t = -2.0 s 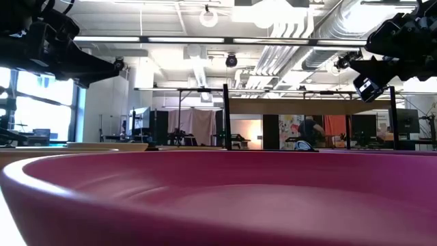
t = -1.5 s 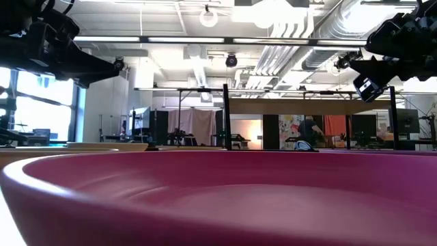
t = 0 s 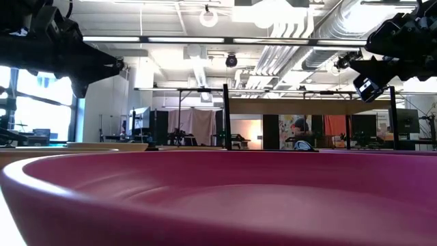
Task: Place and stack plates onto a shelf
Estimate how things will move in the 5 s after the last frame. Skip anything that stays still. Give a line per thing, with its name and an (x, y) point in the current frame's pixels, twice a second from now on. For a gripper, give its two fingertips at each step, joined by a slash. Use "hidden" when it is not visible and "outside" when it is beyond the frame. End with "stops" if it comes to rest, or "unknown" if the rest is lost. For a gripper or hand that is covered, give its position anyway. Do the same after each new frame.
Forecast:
robot's left gripper: (120, 71)/(118, 62) (122, 51)/(120, 40) (118, 28)/(116, 17) (111, 20)/(109, 8) outside outside outside (149, 1)/outside (155, 8)/outside (158, 13)/(161, 4) (158, 13)/(161, 4)
robot's right gripper: (365, 50)/(352, 64) (365, 51)/(352, 64) (361, 52)/(349, 65) (335, 43)/(330, 57) outside outside (341, 18)/(341, 33) (345, 57)/(349, 71) (354, 105)/(359, 112) (353, 141)/(358, 144) (359, 163)/(362, 162)

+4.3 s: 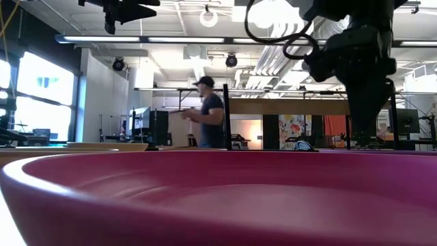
purple plate: (386, 159) (386, 159) (386, 159) (384, 152) (370, 117) (357, 82) (340, 56) (320, 38) (318, 51) (327, 78) (335, 88)
robot's right gripper: (356, 128)/(361, 132) (358, 156)/(361, 156) (361, 165)/(363, 164) (369, 158)/(369, 158) (358, 105)/(358, 106) (347, 34)/(347, 34) outside outside (327, 43)/(327, 43) (331, 76)/(331, 76) (337, 85)/(337, 85)

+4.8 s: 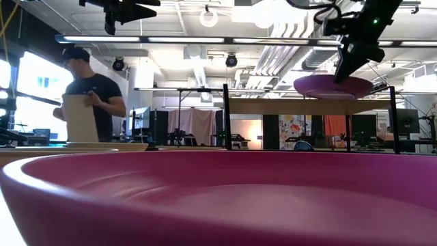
robot's left gripper: (158, 13)/(161, 4) (158, 13)/(161, 4) (158, 13)/(161, 4) (159, 12)/(162, 2) (159, 3)/outside (130, 15)/(127, 2) (61, 53)/(40, 37) (5, 92)/outside outside outside outside
robot's right gripper: (335, 83)/(335, 83) (338, 88)/(338, 88) (339, 89)/(338, 88) (329, 76)/(329, 75) (316, 38)/(317, 40) stops

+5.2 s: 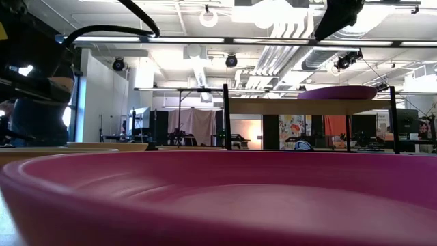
orange plate: hidden hidden hidden (113, 104) (157, 89) (200, 74) (243, 59) (252, 55) (257, 57) (264, 54) (277, 46)
robot's left gripper: outside outside (84, 89)/(84, 89) (144, 71)/(144, 71) (192, 53)/(192, 53) (212, 46)/(212, 46) (211, 47)/(211, 47) (216, 45)/(216, 45) (221, 44)/(222, 43) (228, 47)/(231, 45) (232, 33)/(237, 28)
robot's right gripper: (316, 38)/(317, 41) (316, 38)/(317, 41) (316, 37)/(317, 40) (316, 36)/(316, 40) (299, 27)/(300, 36) (285, 29)/(285, 37) (280, 32)/(283, 38) (279, 38)/(281, 41) (284, 44)/(285, 44) (288, 46)/(288, 46) (294, 41)/(294, 41)

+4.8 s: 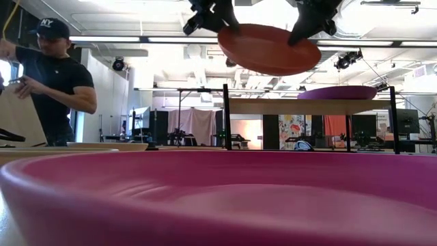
orange plate: (270, 49) (287, 40) (306, 44) (321, 48) (335, 53) (337, 70) (335, 78) (334, 85) stops
robot's left gripper: (235, 38)/(240, 33) (227, 20)/(232, 14) outside (200, 11)/(203, 6) (193, 17)/(194, 13) (191, 18)/(192, 15) (190, 19)/(191, 16) stops
robot's right gripper: (290, 45)/(290, 45) (305, 36)/(305, 36) (325, 37)/(325, 37) (349, 50)/(349, 50) (368, 52)/(368, 52) (370, 75)/(370, 75) (370, 84)/(370, 84) (368, 86)/(368, 86) (367, 86)/(368, 87) (363, 84)/(371, 88) (367, 78)/(375, 82)

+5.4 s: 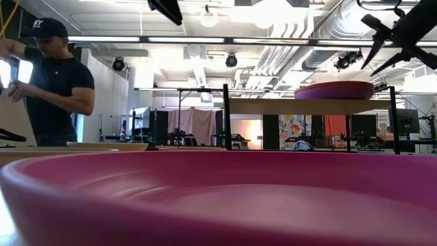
beige plate: (107, 148) (107, 148) (107, 148) (107, 148) (107, 148) (107, 148) (106, 148) (100, 147) (107, 133) (131, 93) (156, 54)
robot's left gripper: (181, 25)/(181, 22) (158, 54)/(160, 52) (132, 96)/(135, 96) (121, 122)/(125, 123) (116, 137)/(120, 138) (111, 149)/(114, 151) (111, 150)/(112, 151) (111, 150)/(111, 150) (120, 128)/(120, 128) (142, 81)/(142, 81) (160, 46)/(160, 46)
robot's right gripper: (361, 71)/(368, 76) (334, 30)/(336, 38) outside outside outside outside outside outside outside outside outside

